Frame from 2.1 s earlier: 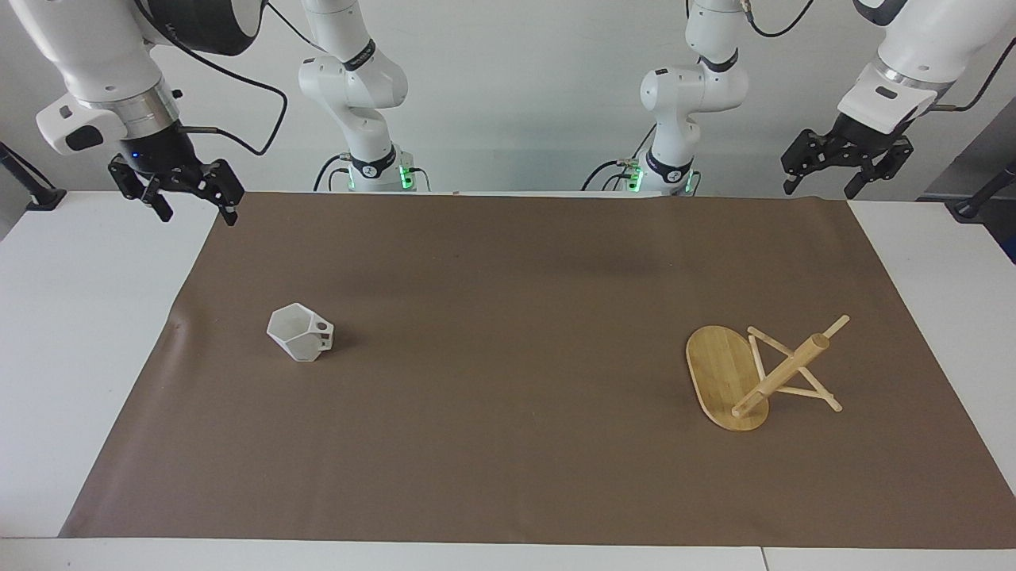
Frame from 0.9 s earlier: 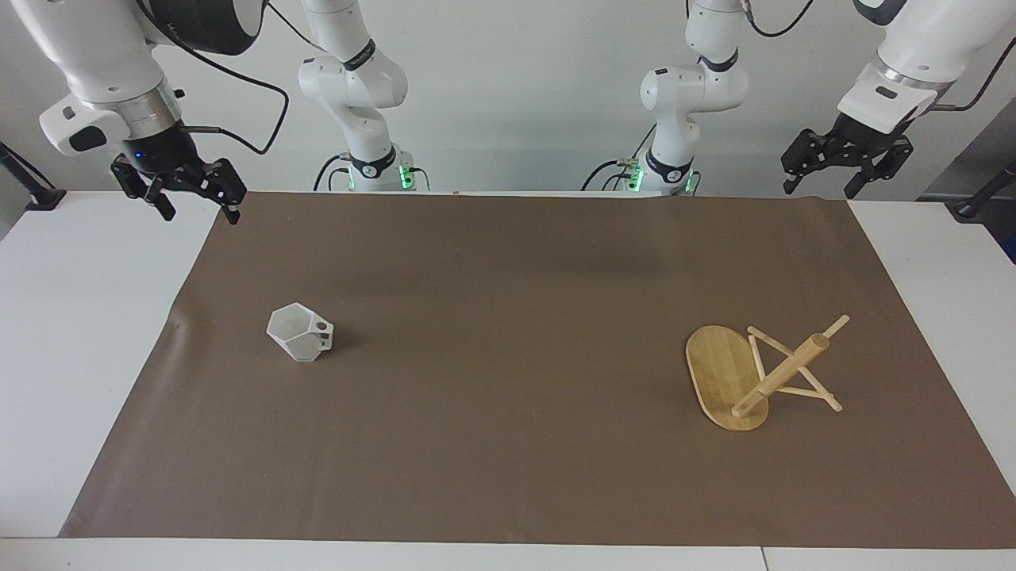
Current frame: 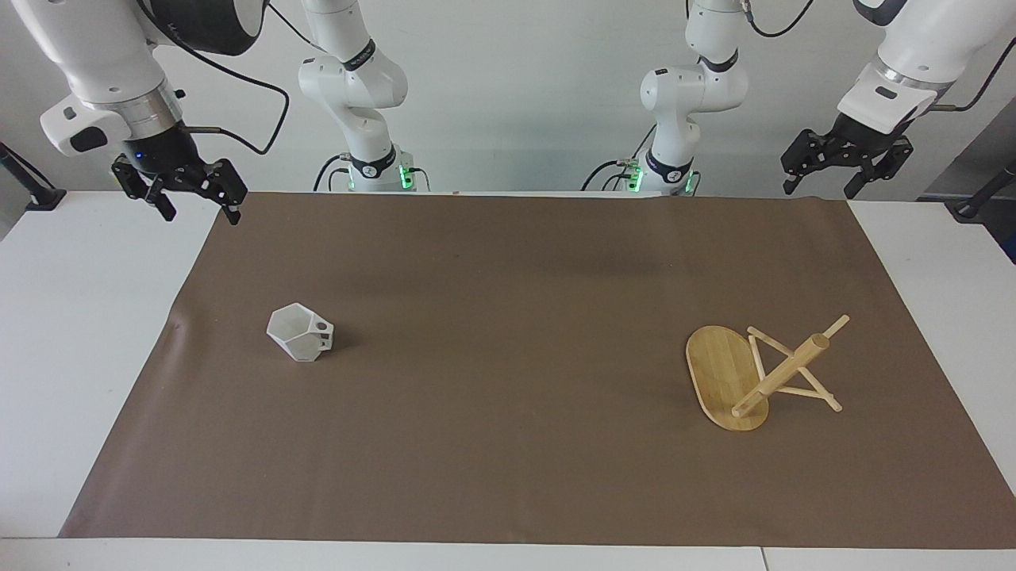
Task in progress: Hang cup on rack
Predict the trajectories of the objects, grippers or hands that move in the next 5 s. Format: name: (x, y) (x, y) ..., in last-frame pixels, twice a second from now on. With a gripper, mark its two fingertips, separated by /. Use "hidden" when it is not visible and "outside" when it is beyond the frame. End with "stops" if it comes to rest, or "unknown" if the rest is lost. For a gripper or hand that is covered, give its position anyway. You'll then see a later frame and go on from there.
robot's right gripper: (173, 217)/(233, 220) (173, 217)/(233, 220) (173, 216)/(233, 220) (175, 217)/(235, 220) (192, 227)/(250, 227) (218, 278)/(271, 278) (239, 320)/(287, 321) (244, 323)/(291, 324) (245, 325)/(291, 324) (247, 327)/(289, 327) (259, 328)/(285, 329)

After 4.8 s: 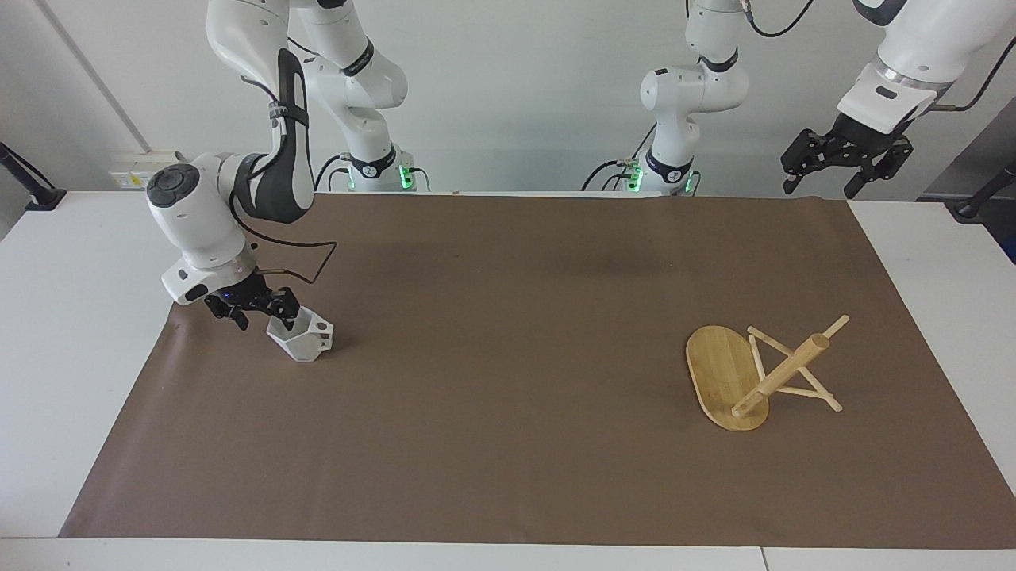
white hexagonal cup: (300, 332) (300, 331) (294, 330) (343, 284) (455, 234) (553, 194) (596, 154) (616, 160) (621, 168) stops
robot's left gripper: (790, 189)/(847, 193) (790, 189)/(847, 193) (790, 189)/(847, 193) (790, 189)/(847, 193) (785, 190)/(840, 192) (756, 188)/(795, 177) (742, 194)/(748, 169) (746, 202)/(730, 165) (713, 208)/(693, 167) (669, 217)/(648, 173) (664, 216)/(643, 171)
robot's right gripper: (251, 327)/(289, 327) (268, 329)/(278, 329) (269, 327)/(271, 327) (296, 286)/(298, 286) (425, 238)/(427, 237) (534, 195)/(536, 193) (566, 163)/(568, 162) (582, 175)/(584, 174) (588, 181)/(590, 179) stops

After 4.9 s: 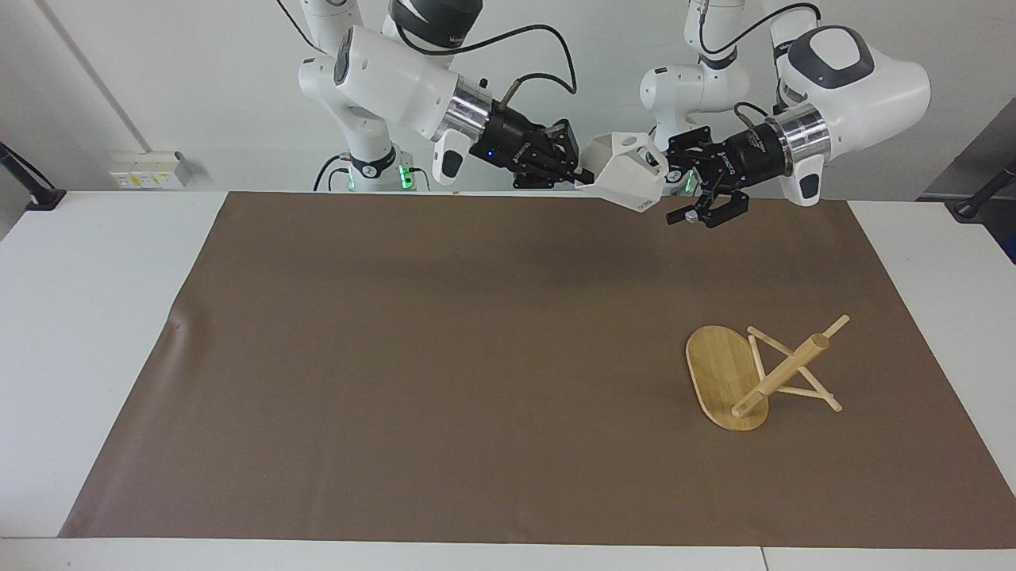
white hexagonal cup: (624, 171) (625, 171) (625, 172) (624, 175) (625, 177) (629, 179) (642, 194) (662, 231) (660, 274) (672, 299) (686, 314)
robot's left gripper: (668, 216)/(647, 171) (650, 215)/(630, 170) (647, 216)/(628, 175) (641, 212)/(626, 178) (645, 213)/(630, 180) (652, 217)/(636, 184) (659, 223)/(643, 189) (692, 248)/(670, 214) (680, 282)/(652, 253) (702, 308)/(671, 282) (723, 324)/(689, 303)
robot's right gripper: (590, 183)/(591, 181) (590, 184)/(591, 182) (589, 185)/(591, 184) (587, 187)/(589, 186) (581, 192)/(596, 179) (560, 201)/(596, 168) (471, 238)/(513, 214) (310, 245)/(366, 233) (230, 239)/(288, 230) (226, 233)/(283, 227) (227, 230)/(283, 225)

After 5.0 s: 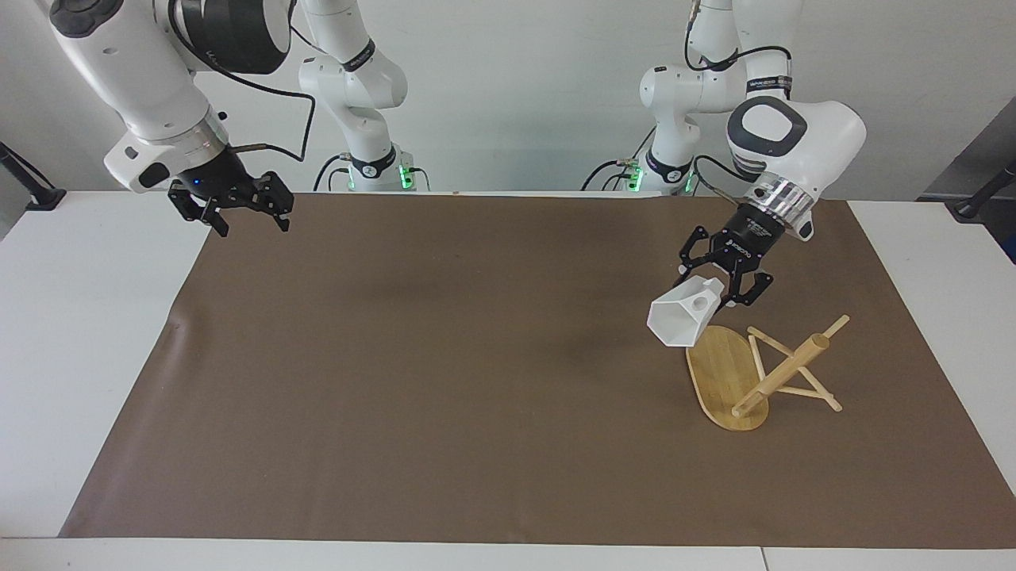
white hexagonal cup: (684, 312) (711, 335) (713, 338) (716, 341) (723, 343) (717, 342) (717, 341) (728, 342) (738, 344) (745, 346) (755, 349)
robot's left gripper: (722, 323)/(688, 301) (734, 333)/(698, 314) (734, 337)/(699, 320) (738, 337)/(702, 321) (743, 338)/(707, 322) (735, 337)/(699, 320) (730, 335)/(695, 318) (747, 336)/(711, 320) (751, 337)/(716, 321) (760, 339)/(725, 325) (767, 340)/(732, 328)

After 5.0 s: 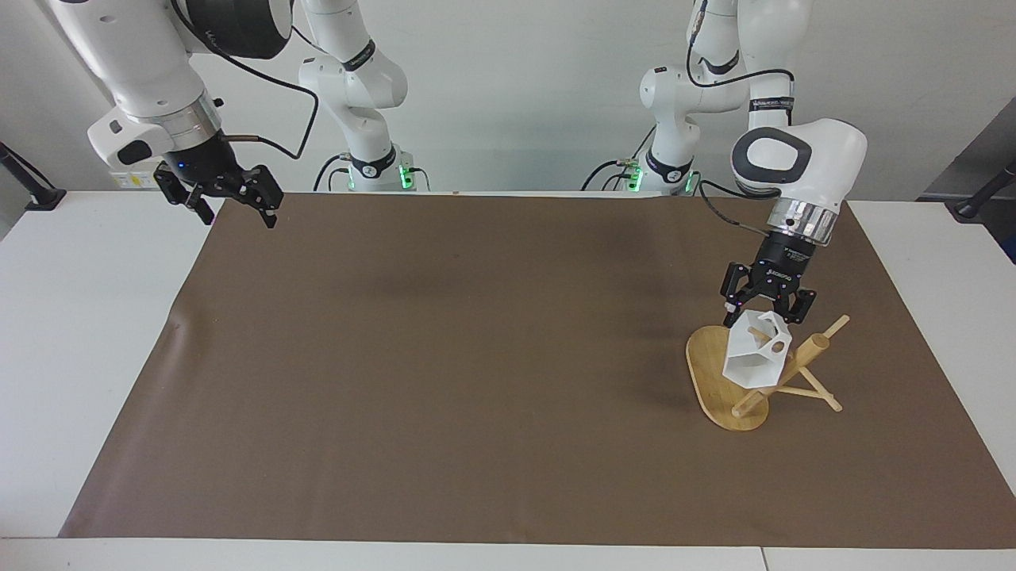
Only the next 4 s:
white hexagonal cup: (756, 349) (757, 358) (757, 366) stops
robot's left gripper: (768, 340)/(732, 327) (780, 338)/(733, 322) (797, 319)/(747, 296) (831, 288)/(778, 260) (828, 273)/(794, 240) (809, 258)/(826, 237) (771, 234)/(821, 228) (770, 216)/(821, 214) (787, 187)/(843, 186)

